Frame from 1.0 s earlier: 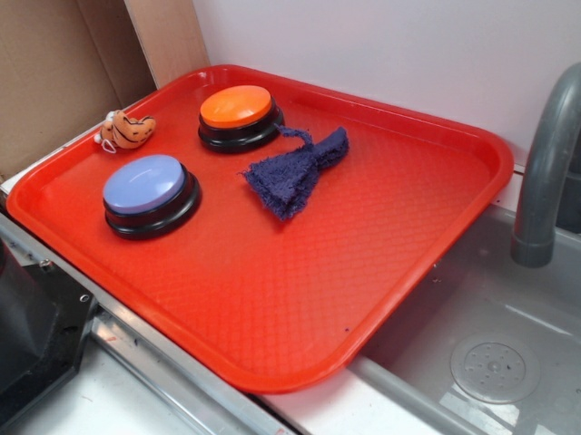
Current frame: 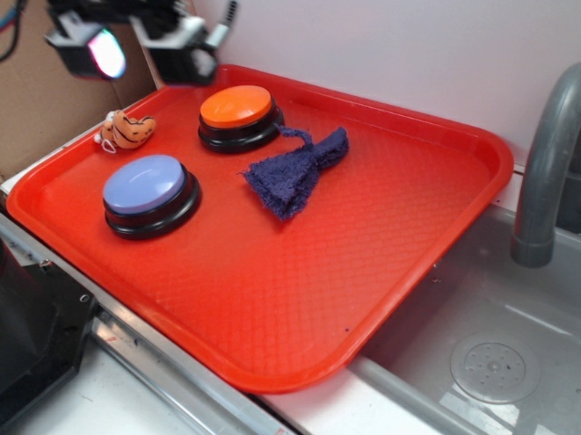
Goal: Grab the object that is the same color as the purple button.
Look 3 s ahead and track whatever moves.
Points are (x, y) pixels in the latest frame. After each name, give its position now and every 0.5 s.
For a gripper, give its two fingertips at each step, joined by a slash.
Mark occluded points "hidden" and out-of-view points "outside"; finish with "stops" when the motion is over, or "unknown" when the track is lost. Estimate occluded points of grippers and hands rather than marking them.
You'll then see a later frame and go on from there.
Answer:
dark purple cloth: (294, 170) (294, 170) (294, 170) (295, 161) (297, 146) (299, 131) (300, 122)
robot's right gripper: (115, 73)/(187, 74) (215, 151)/(290, 140) (245, 192)/(317, 183) (251, 196)/(318, 187) (259, 190)/(299, 185) (255, 177)/(283, 176) (241, 90)/(268, 94)

